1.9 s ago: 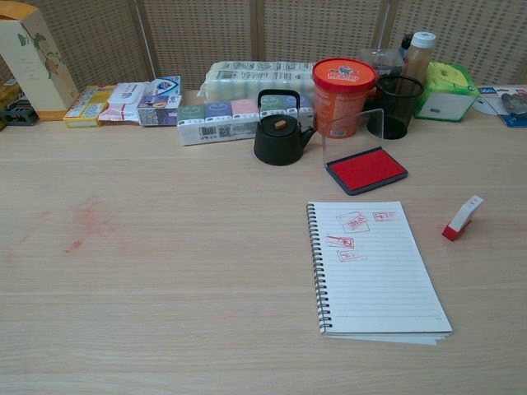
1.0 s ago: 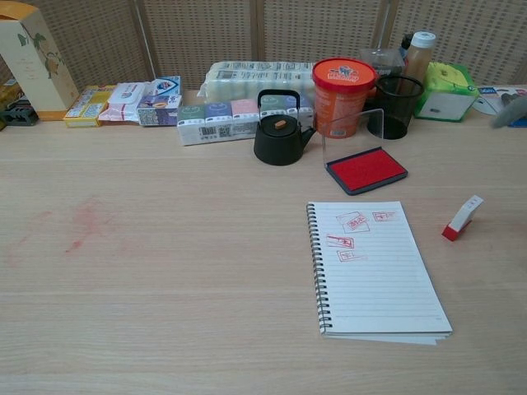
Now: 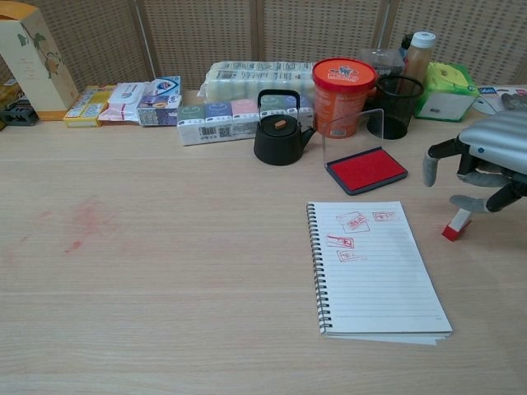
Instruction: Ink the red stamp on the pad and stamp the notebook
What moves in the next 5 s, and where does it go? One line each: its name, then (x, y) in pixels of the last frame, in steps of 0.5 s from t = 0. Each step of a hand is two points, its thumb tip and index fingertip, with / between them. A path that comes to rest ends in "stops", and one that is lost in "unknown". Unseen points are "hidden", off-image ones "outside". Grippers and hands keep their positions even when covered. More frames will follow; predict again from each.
red and white stamp: (462, 219) (462, 219) (462, 219) (462, 219) (462, 219) (462, 219) (461, 218) (460, 217) (448, 199) (400, 150) (379, 143)
silver robot hand: (451, 200)/(429, 185) (462, 207)/(439, 193) (469, 206)/(446, 193) (471, 212)/(452, 202) (478, 215)/(454, 202) (475, 218)/(450, 206) (471, 216)/(456, 207) (467, 213)/(459, 207) (458, 195)/(448, 189) (407, 147)/(397, 140) (385, 138)/(375, 132)

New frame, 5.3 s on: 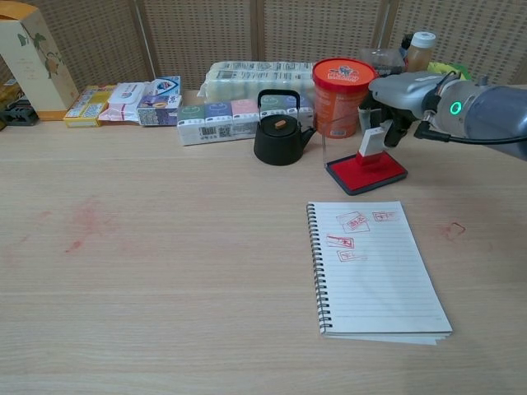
red and white stamp: (371, 146) (373, 158) (370, 157) (366, 155) (380, 142) (401, 190) (412, 219) (406, 228) (392, 236) (379, 246) (367, 269)
silver robot hand: (378, 138)/(366, 134) (379, 151)/(365, 146) (375, 150)/(362, 145) (372, 146)/(358, 143) (385, 140)/(371, 131) (407, 187)/(393, 178) (416, 215)/(403, 207) (410, 225)/(398, 216) (397, 233)/(385, 224) (385, 244)/(373, 234) (373, 266)/(361, 257)

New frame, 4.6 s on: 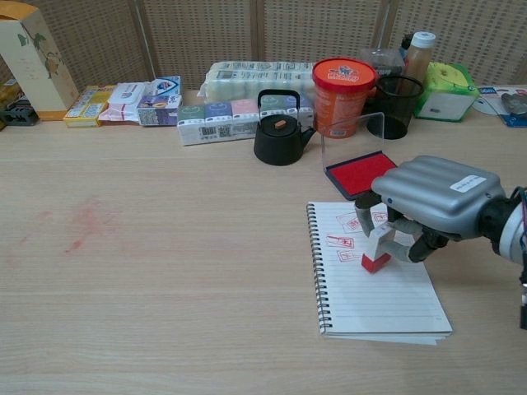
red and white stamp: (377, 249) (365, 274) (368, 280) (370, 285) (370, 287) (370, 287) (370, 286) (375, 259) (403, 171) (459, 157) (468, 174)
silver robot hand: (383, 246)/(371, 236) (371, 271)/(358, 262) (374, 278)/(361, 269) (376, 284)/(364, 275) (376, 288)/(363, 278) (376, 289)/(365, 279) (377, 287)/(366, 277) (384, 257)/(369, 248) (412, 169)/(397, 160) (465, 154)/(454, 147) (474, 172)/(462, 165)

